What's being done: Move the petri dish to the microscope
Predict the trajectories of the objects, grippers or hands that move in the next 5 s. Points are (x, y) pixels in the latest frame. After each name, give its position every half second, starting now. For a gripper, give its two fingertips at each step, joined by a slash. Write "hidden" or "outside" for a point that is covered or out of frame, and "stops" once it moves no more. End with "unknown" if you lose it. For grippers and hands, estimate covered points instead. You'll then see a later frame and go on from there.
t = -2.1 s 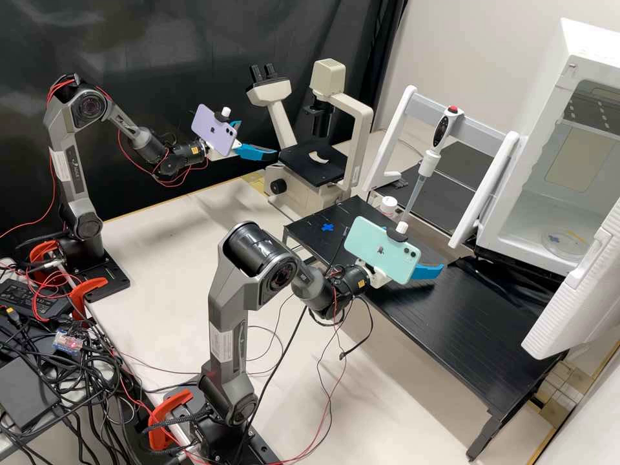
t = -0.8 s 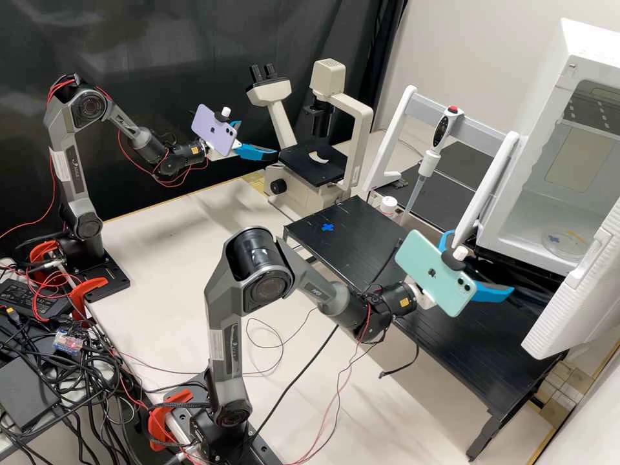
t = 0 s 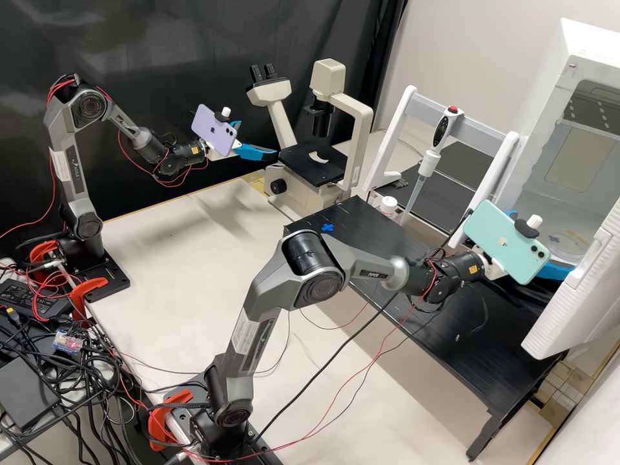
robot's right gripper: (576, 270)/(523, 219) (585, 268)/(534, 219) (582, 261)/(530, 215) (582, 265)/(528, 223) (588, 262)/(533, 223) (581, 261)/(547, 233) (586, 265)/(552, 237) (586, 265)/(552, 237) (588, 270)/(554, 241) (597, 283)/(544, 236) (599, 280)/(542, 235)

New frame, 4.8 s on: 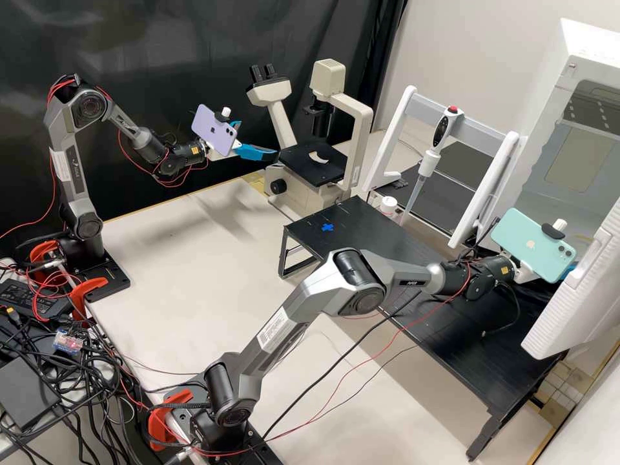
robot's right gripper: (594, 278)/(540, 233) (617, 272)/(555, 225) outside/(564, 203) outside/(561, 208) (614, 264)/(555, 227) (615, 265)/(557, 226) (612, 273)/(557, 231) (604, 264)/(568, 237) (604, 263)/(568, 237) (602, 264)/(566, 237) (597, 265)/(562, 238)

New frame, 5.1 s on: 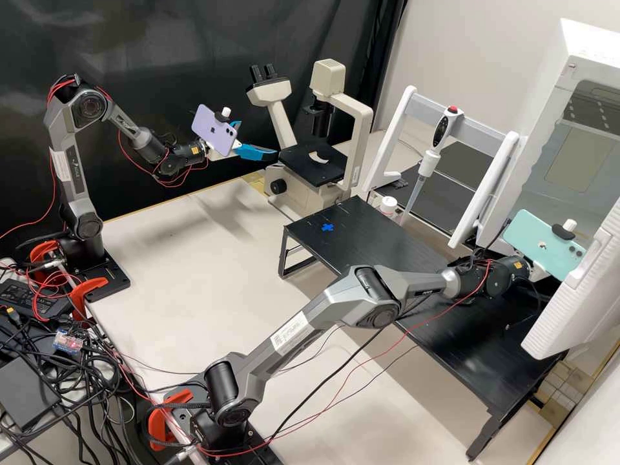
clear petri dish: hidden (550, 246) (524, 243) (482, 230) (379, 180) (307, 160) (286, 158) hidden hidden hidden hidden
robot's right gripper: (595, 266)/(559, 238) (580, 263)/(541, 237) (566, 263)/(526, 236) (509, 246)/(469, 220) (396, 182)/(356, 172) (330, 154)/(292, 153) (319, 164)/(284, 165) (331, 168)/(297, 163) (323, 161)/(290, 155) (324, 163)/(292, 158) (329, 171)/(297, 166)

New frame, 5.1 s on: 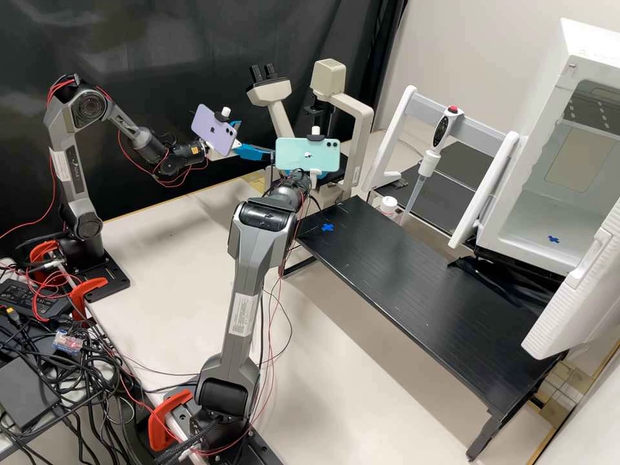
robot's right gripper: (334, 173)/(302, 168) (348, 165)/(315, 159) (352, 170)/(321, 164) (343, 164)/(311, 157) (339, 163)/(307, 156) (332, 160)/(300, 152) (338, 158)/(306, 152) (342, 166)/(311, 158) (337, 162)/(305, 156) (336, 164)/(305, 158) (342, 163)/(292, 155)

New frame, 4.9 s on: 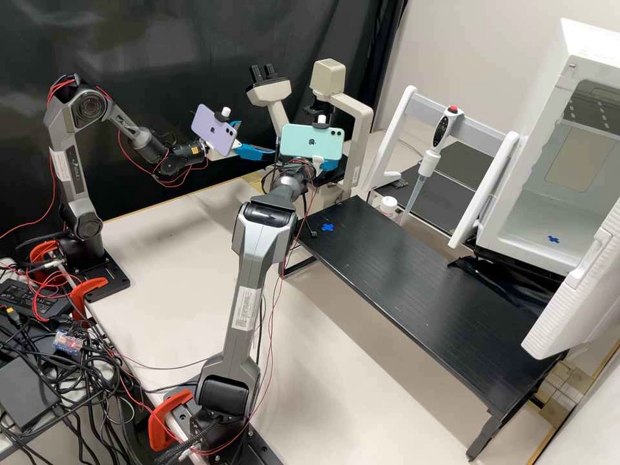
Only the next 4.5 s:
robot's right gripper: (343, 164)/(293, 155) (341, 163)/(292, 156) (331, 172)/(279, 166) (314, 177)/(256, 179) (382, 239)/(319, 220) (422, 289)/(371, 238) (403, 206)/(336, 185) (409, 216)/(348, 207) (454, 300)/(414, 254) (452, 252)/(412, 200)

